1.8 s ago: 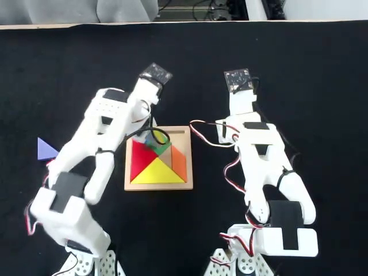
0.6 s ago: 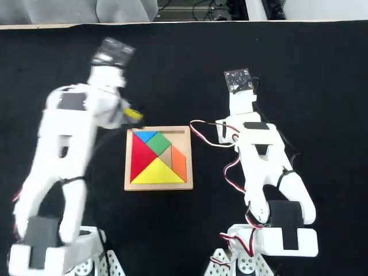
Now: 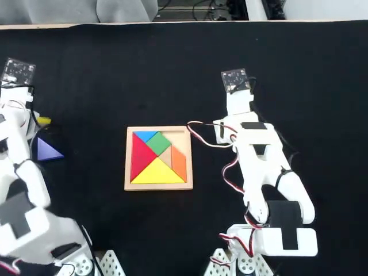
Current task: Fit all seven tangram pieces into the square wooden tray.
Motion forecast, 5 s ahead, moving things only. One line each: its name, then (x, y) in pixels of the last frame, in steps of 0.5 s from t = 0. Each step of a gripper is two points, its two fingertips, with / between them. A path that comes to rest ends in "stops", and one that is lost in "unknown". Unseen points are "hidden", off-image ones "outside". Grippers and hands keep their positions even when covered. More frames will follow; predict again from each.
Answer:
purple triangle tangram piece: (47, 151) (47, 152) (47, 153) (47, 154) (42, 171) hidden hidden (51, 174) (51, 174) (51, 174) (56, 168)
left gripper: (47, 131)/(28, 135) (47, 137)/(32, 142) (47, 144)/(36, 149) (48, 150)/(40, 157) (32, 183)/(23, 182) (58, 192)/(42, 187) (62, 180)/(41, 183) (58, 165)/(36, 177) (58, 155)/(40, 177) (57, 154)/(44, 177) (59, 158)/(49, 172)

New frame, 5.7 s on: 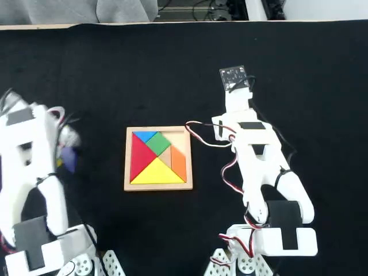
purple triangle tangram piece: (66, 157) hidden (172, 143) (176, 141) (181, 140) (180, 140) (180, 140) (179, 140) (175, 139) stops
left gripper: (68, 149)/(59, 163) (152, 119)/(138, 131) (175, 132)/(162, 143) (173, 126)/(156, 137) (152, 119)/(129, 130) (82, 139)/(51, 151) (79, 157)/(51, 173) (80, 158)/(52, 174) (82, 155)/(52, 171) (89, 138)/(51, 151) (92, 127)/(48, 134)
right gripper: (232, 137)/(239, 136) (239, 137)/(245, 136) (249, 137)/(255, 137) (251, 137)/(258, 137) (242, 138)/(249, 138) (205, 142)/(212, 140) (187, 140)/(193, 137) (187, 140)/(193, 137) (194, 132)/(200, 129) (229, 120)/(237, 118) (245, 125)/(254, 124)

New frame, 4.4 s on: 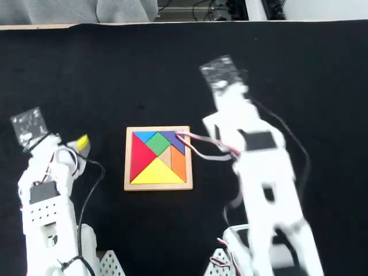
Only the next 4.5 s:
left gripper: (89, 141)/(53, 156) (90, 125)/(44, 132) (100, 137)/(65, 141) (108, 168)/(79, 170) (107, 189)/(80, 190) stops
right gripper: (224, 120)/(232, 117) (249, 124)/(256, 123) (231, 129)/(246, 126) (227, 160)/(240, 157) (243, 187)/(251, 187) stops

